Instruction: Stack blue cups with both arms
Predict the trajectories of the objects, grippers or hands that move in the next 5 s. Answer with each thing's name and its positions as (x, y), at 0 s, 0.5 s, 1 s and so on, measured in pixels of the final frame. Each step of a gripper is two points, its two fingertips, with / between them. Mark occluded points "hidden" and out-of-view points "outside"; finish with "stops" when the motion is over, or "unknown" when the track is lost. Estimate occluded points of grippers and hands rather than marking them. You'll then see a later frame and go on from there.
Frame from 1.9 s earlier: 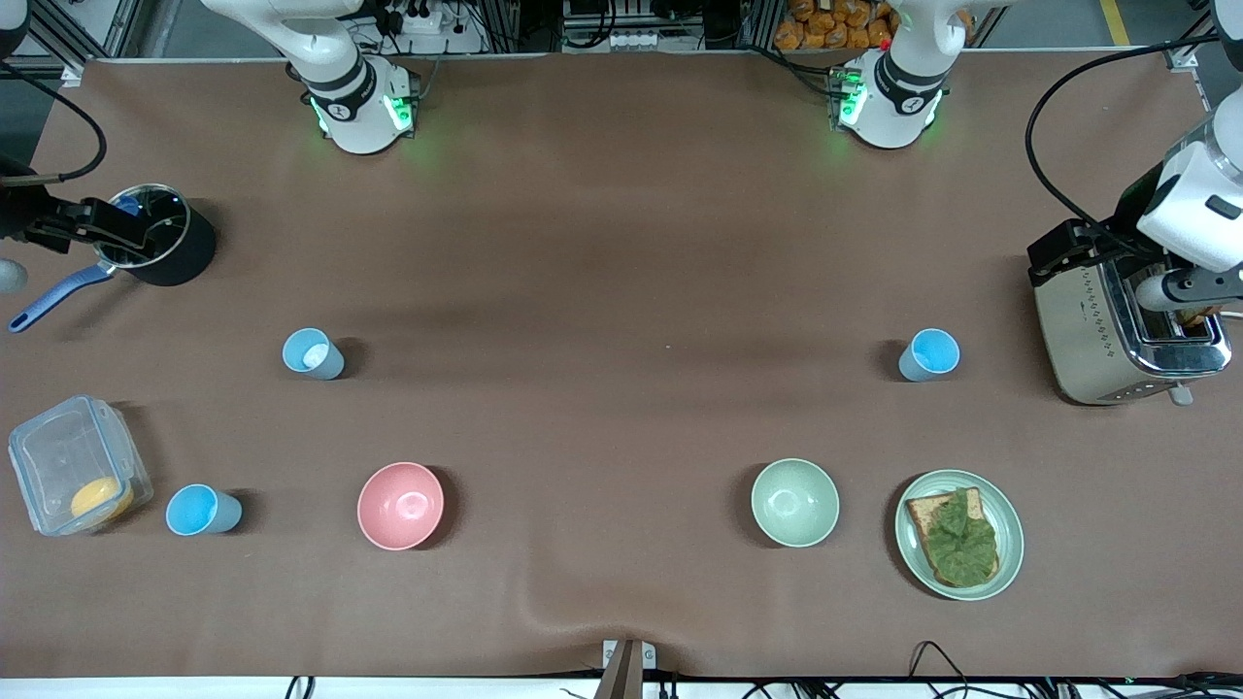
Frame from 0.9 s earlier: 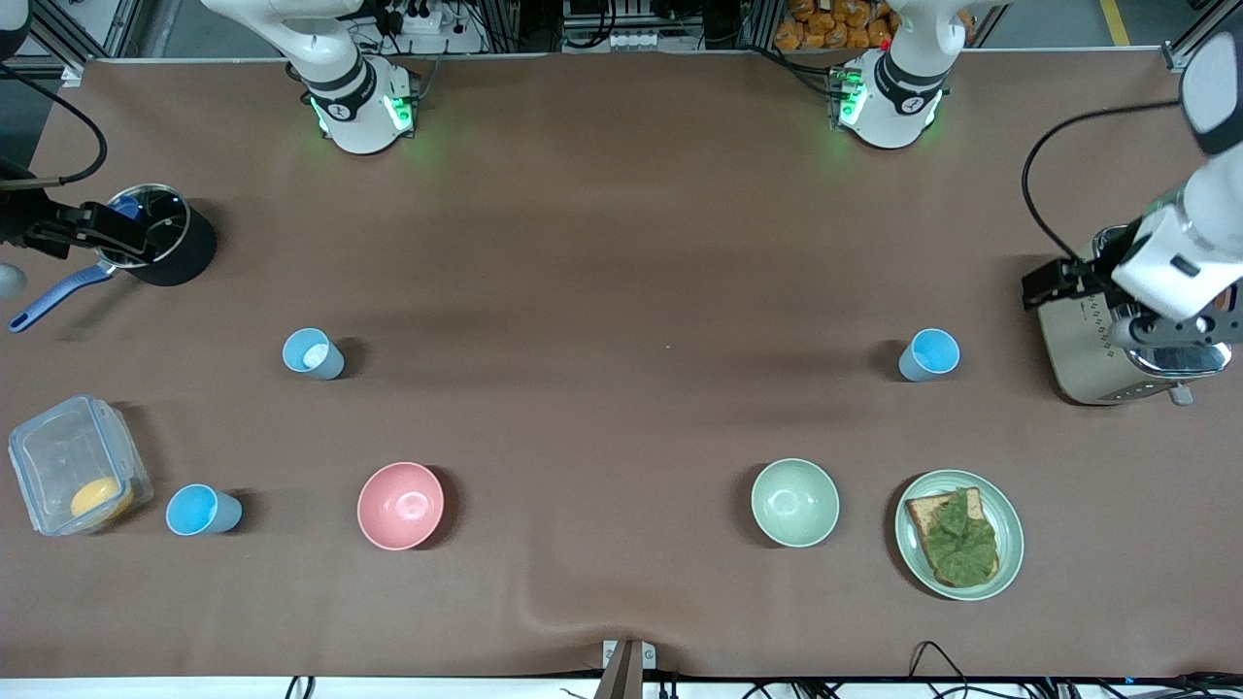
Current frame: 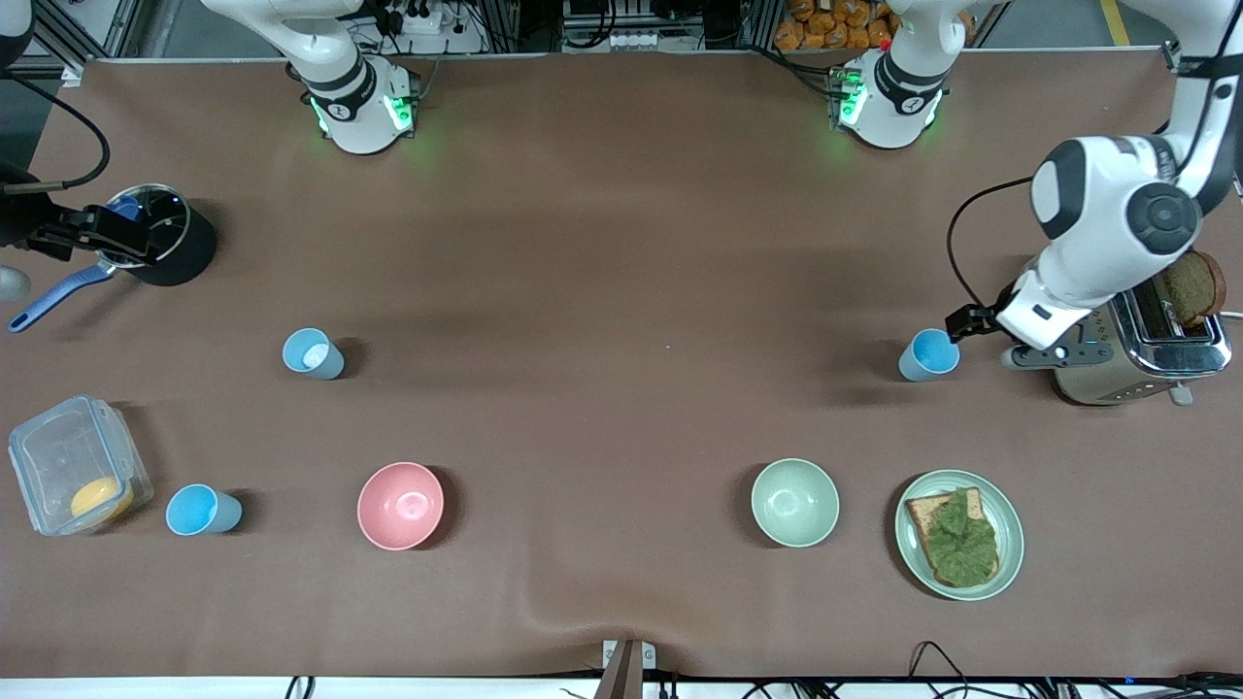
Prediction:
pale blue cup: (313, 353) (313, 353) (313, 353) (313, 353) (313, 353) (313, 353) (318, 353) (349, 356) (460, 350) (571, 345) (624, 347)
bright blue cup: (928, 355) (928, 355) (928, 355) (928, 356) (913, 359) (911, 360) (898, 367) (887, 364) stops
robot's left gripper: (954, 340)/(1011, 337) (934, 349)/(986, 346) (931, 355)/(968, 353) (946, 357)/(947, 357) (936, 364)/(938, 364) (929, 360)/(931, 360) (918, 367)/(920, 366) (909, 367)/(912, 366) stops
robot's right gripper: (74, 253)/(153, 258) (77, 254)/(154, 258) (141, 299)/(210, 300) (218, 358)/(275, 359) (223, 362)/(276, 358) (246, 357)/(296, 352) (295, 355)/(309, 354) (315, 356)/(316, 356) (434, 349)/(436, 349) (569, 338)/(570, 339) (610, 342)/(612, 343)

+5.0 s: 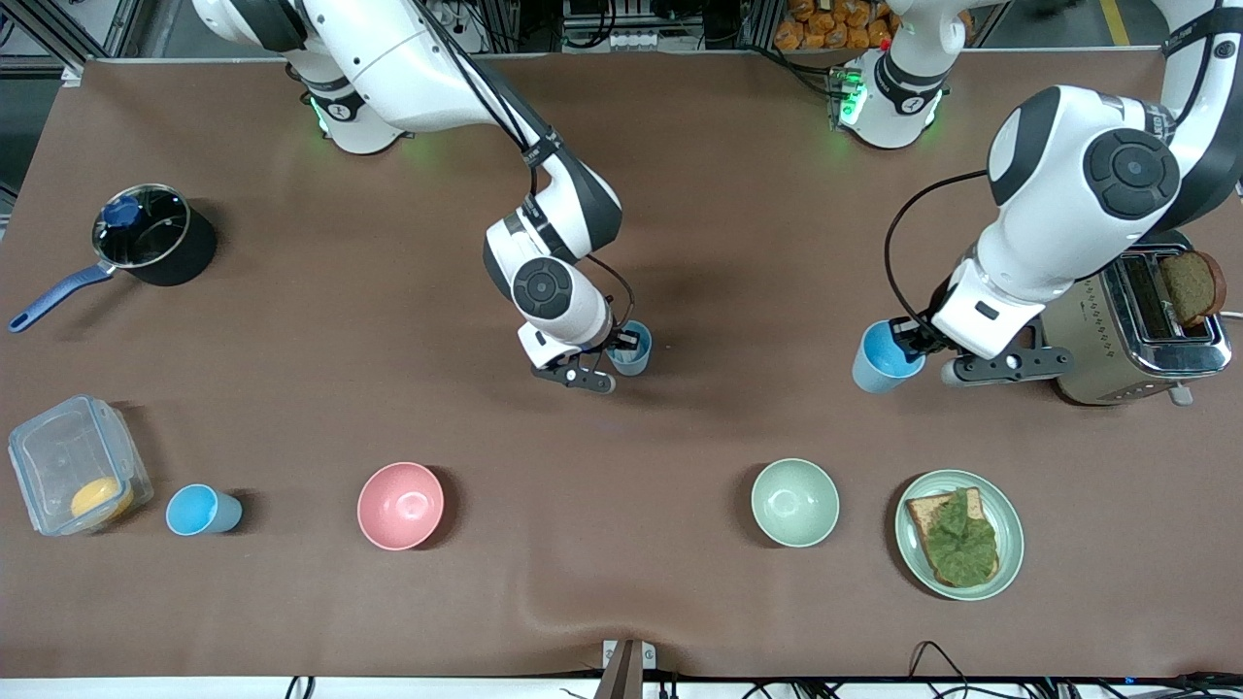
bright blue cup: (886, 357) (835, 345) (720, 317) (637, 340) (620, 344) stops
robot's left gripper: (908, 357)/(910, 357) (859, 345)/(861, 345) (742, 312)/(744, 311) (656, 330)/(658, 330) (633, 331)/(634, 330) (637, 333)/(639, 332) (631, 346)/(657, 335) (794, 401)/(856, 374) (893, 390)/(967, 375) (912, 332)/(993, 321) (971, 269)/(1058, 267)
robot's right gripper: (610, 342)/(612, 343) (586, 346)/(622, 355) (462, 357)/(519, 367) (302, 360)/(363, 368) (158, 337)/(226, 341) (67, 286)/(139, 294) (66, 284)/(139, 291) (65, 274)/(141, 280) (72, 273)/(148, 278) stops

